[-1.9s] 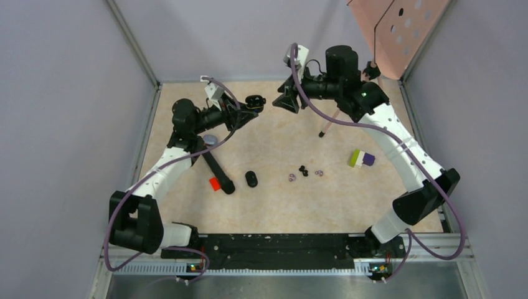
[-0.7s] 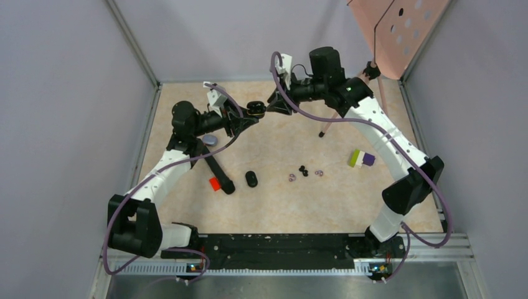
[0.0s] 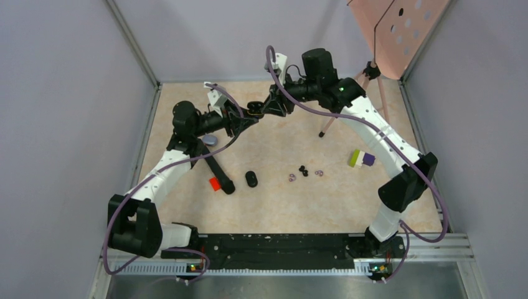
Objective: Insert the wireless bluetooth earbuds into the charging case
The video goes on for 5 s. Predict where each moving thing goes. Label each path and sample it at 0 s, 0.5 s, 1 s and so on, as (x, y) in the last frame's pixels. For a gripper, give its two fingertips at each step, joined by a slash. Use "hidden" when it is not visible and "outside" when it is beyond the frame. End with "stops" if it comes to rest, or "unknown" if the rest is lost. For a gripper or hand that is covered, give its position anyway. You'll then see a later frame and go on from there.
black charging case with gold trim: (256, 109) (256, 110) (257, 110) (258, 110) (263, 135) (270, 148) (269, 143) (268, 142) hidden hidden hidden
robot's left gripper: (256, 114)/(259, 119) (257, 115)/(259, 120) (258, 117)/(260, 121) (258, 114)/(260, 117) (262, 142)/(266, 142) (268, 152)/(276, 151) (248, 146)/(265, 148) (215, 134)/(237, 133) (196, 155)/(213, 143) (185, 156)/(200, 141) (183, 154)/(198, 140)
robot's right gripper: (261, 111)/(264, 104) (262, 114)/(267, 99) (261, 123)/(263, 104) (270, 125)/(274, 105) (304, 155)/(314, 142) (313, 156)/(325, 145) (310, 152)/(324, 140) (287, 144)/(296, 133) (265, 165)/(265, 151) (257, 182)/(250, 167) (246, 184)/(239, 172)

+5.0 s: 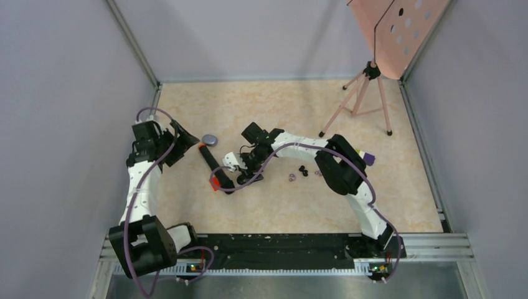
black oval charging case: (244, 178) (255, 148) (266, 119) hidden hidden (277, 126) (278, 122) stops
robot's left gripper: (184, 154)/(198, 140) (189, 149)/(201, 137) (239, 117)/(250, 122) (268, 108)/(272, 114) (272, 110)/(274, 112) (273, 125)/(274, 129) (276, 121)/(277, 126) (278, 120)/(279, 127) (279, 121)/(280, 129) stops
robot's right gripper: (247, 185)/(240, 172) (249, 182)/(246, 174) (269, 125)/(270, 114) (274, 116)/(276, 105) (273, 119)/(276, 104) (283, 120)/(286, 107) (282, 128)/(283, 120) (283, 126)/(283, 121) (285, 126)/(285, 121) (285, 125)/(285, 120) (283, 123)/(285, 115)

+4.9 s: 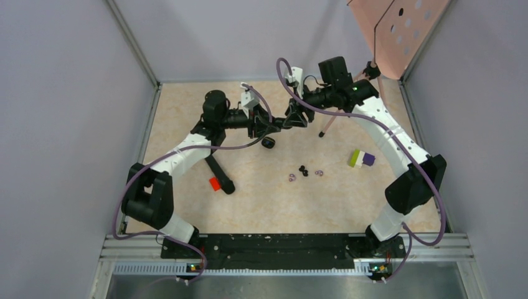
black oval charging case: (281, 123) (282, 123) (283, 122) (273, 120) (256, 116) (244, 116) (237, 116) (235, 116) (234, 115) stops
robot's left gripper: (280, 123)/(281, 129) (280, 124)/(281, 129) (281, 125)/(282, 130) (271, 123)/(272, 127) (253, 119)/(255, 122) (242, 122)/(245, 124) (234, 122)/(238, 123) (234, 122)/(237, 123) (233, 121)/(236, 123) stops
robot's right gripper: (283, 124)/(285, 115) (283, 120)/(286, 112) (284, 109)/(287, 100) (300, 119)/(304, 111) (309, 155)/(311, 150) (306, 162)/(304, 156) (304, 168)/(301, 162) (306, 169)/(302, 164) (304, 168)/(301, 164) stops

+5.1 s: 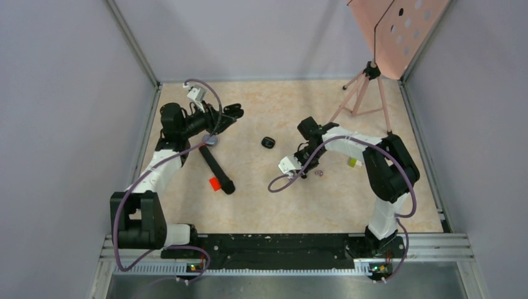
black oval charging case: (233, 111) (233, 108) (232, 108) (232, 108) (232, 108) (232, 109) (236, 111) (257, 121) (265, 126) stops
black earbud 1: hidden (295, 165) (298, 168) hidden hidden hidden hidden (276, 121) (276, 124) hidden hidden
robot's left gripper: (232, 117)/(235, 118) (231, 114)/(234, 115) (231, 113)/(234, 115) (231, 114)/(234, 115) (231, 114)/(234, 115) (231, 115)/(234, 116) (233, 115)/(236, 117) (256, 126)/(258, 131) (262, 128)/(263, 134) stops
robot's right gripper: (301, 172)/(298, 167) (295, 165)/(293, 160) (296, 167)/(294, 163) (300, 170)/(298, 167) (300, 171)/(298, 168) (298, 170)/(295, 166) (293, 158)/(293, 157) (280, 121)/(280, 120) (278, 125)/(278, 125) stops

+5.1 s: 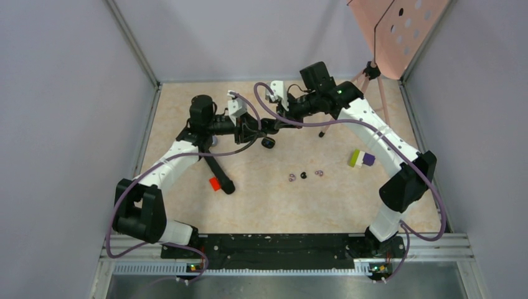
black oval charging case: (269, 126) (269, 124) (268, 123) (261, 122) (247, 118) (237, 116) stops
robot's left gripper: (266, 128)/(267, 134) (267, 125)/(268, 131) (266, 126)/(267, 132) (262, 124)/(264, 129) (246, 123)/(249, 125) (234, 121)/(238, 123) stops
robot's right gripper: (274, 127)/(274, 126) (274, 128)/(274, 122) (285, 123)/(285, 113) (304, 162)/(304, 159) (298, 164)/(298, 162) (290, 169)/(291, 168) (298, 175)/(302, 172) (302, 178)/(305, 176) (304, 178)/(308, 175) (307, 175)/(310, 173) (306, 173)/(311, 170)

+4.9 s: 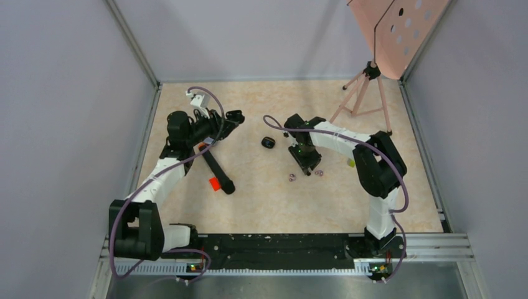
black oval charging case: (235, 117) (235, 117) (235, 117) (235, 117) (236, 118) (237, 119) (248, 123) (269, 128) stops
black earbud 2: (309, 173) (309, 173) (310, 173) (310, 173) (310, 174) (310, 172) (299, 153) (280, 116) hidden hidden hidden
robot's left gripper: (233, 122)/(237, 123) (233, 122)/(237, 123) (234, 122)/(237, 123) (234, 122)/(238, 123) (235, 123)/(238, 124) (235, 123)/(239, 124) (245, 127)/(248, 129) (270, 132)/(271, 136) stops
robot's right gripper: (306, 172)/(312, 169) (307, 171)/(312, 168) (308, 170)/(311, 169) (307, 171)/(311, 169) (308, 171)/(311, 169) (310, 172)/(311, 171) (298, 150)/(298, 149) (275, 121)/(275, 120) (273, 127)/(273, 126) (271, 130)/(271, 129) (269, 130)/(269, 128)

